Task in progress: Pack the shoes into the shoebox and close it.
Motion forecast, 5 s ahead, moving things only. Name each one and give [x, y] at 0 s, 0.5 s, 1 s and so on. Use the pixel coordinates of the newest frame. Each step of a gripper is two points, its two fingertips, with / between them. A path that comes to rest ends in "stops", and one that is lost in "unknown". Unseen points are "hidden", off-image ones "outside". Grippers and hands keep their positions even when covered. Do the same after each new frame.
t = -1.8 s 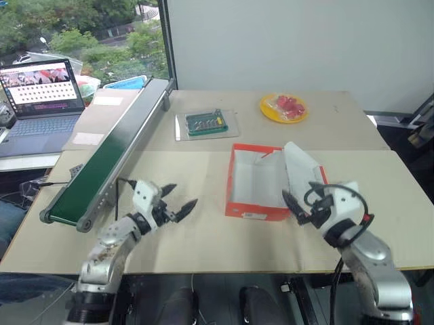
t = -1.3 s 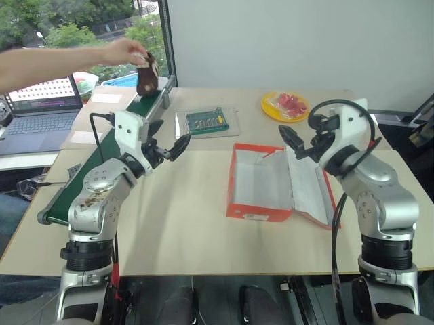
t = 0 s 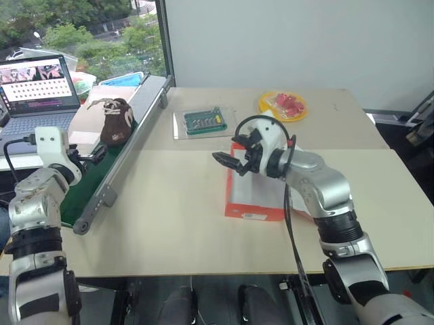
brown shoe with white laces: [117, 123] [116, 119] [119, 110] [142, 94] [205, 83] [219, 84] [217, 80] [248, 117] [266, 162] [269, 176] [273, 178]
left gripper: [77, 146]/[106, 146] [85, 134]/[110, 135] [98, 120]/[118, 121] [128, 100]/[143, 102] [191, 87]/[203, 90] [206, 87]/[217, 90] [192, 88]/[211, 88] [140, 119]/[164, 117] [135, 133]/[162, 130] [139, 134]/[166, 131] [130, 131]/[158, 129]
right gripper: [212, 154]/[232, 138] [212, 149]/[232, 136] [212, 143]/[232, 134] [214, 121]/[233, 124] [218, 87]/[230, 108] [224, 94]/[229, 106] [227, 96]/[229, 103] [260, 127]/[262, 131] [278, 168]/[280, 172] [280, 182]/[283, 187] [265, 160]/[284, 143]

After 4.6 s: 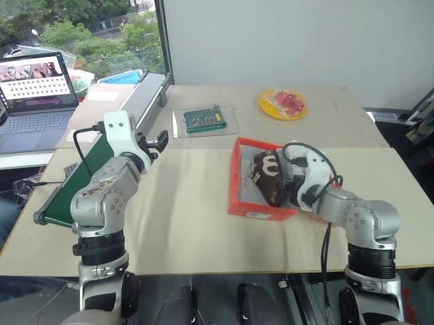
brown shoe with white laces: hidden hidden hidden hidden hidden [136, 95] [124, 113] [107, 136] [104, 145] [136, 131] [186, 108]
left gripper: [139, 134]/[166, 131] [128, 131]/[156, 129] [89, 150]/[120, 143] [65, 166]/[99, 156] [73, 160]/[108, 154] [81, 152]/[116, 153] [76, 155]/[109, 158] [76, 161]/[107, 162] [84, 163]/[112, 162] [118, 150]/[145, 149] [168, 128]/[195, 129]
right gripper: [280, 183]/[283, 188] [261, 154]/[285, 131] [228, 158]/[249, 141] [206, 163]/[225, 149] [203, 163]/[223, 150] [201, 165]/[220, 151] [201, 166]/[221, 152] [206, 166]/[225, 152] [209, 165]/[228, 151] [219, 144]/[234, 140] [232, 110]/[243, 123]

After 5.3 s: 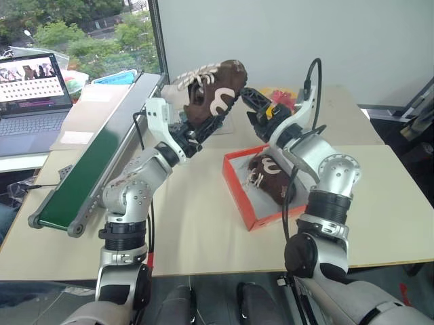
brown shoe with white laces: [216, 94] [222, 101] [221, 103] [223, 103] [235, 105] [268, 129] [265, 159] [262, 190] [268, 196] [266, 196] [263, 195]
left gripper: [199, 114]/[224, 117] [205, 120]/[230, 122] [204, 120]/[229, 123] [205, 122]/[230, 125] [197, 126]/[221, 131] [167, 135]/[188, 145] [174, 142]/[195, 153] [180, 150]/[201, 161] [197, 157]/[212, 177] [213, 159]/[220, 184] [212, 159]/[218, 185]
right gripper: [241, 90]/[248, 113] [234, 91]/[243, 112] [228, 93]/[238, 113] [226, 95]/[235, 113] [239, 100]/[244, 109] [269, 123]/[273, 128] [262, 146]/[267, 151] [256, 169]/[260, 174] [281, 173]/[290, 158] [335, 218]/[345, 219] [322, 221]/[327, 234]

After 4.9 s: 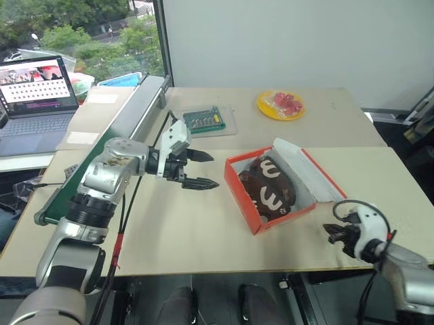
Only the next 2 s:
red shoebox with hinged lid: [278, 187] [282, 181] [281, 178] [270, 189] [271, 189]
left gripper: [214, 159]/[220, 185] [205, 160]/[212, 185] [201, 160]/[208, 185] stops
right gripper: [323, 225]/[329, 239] [332, 199]/[332, 211] [327, 171]/[328, 182] [281, 168]/[286, 176] [259, 187]/[263, 192]

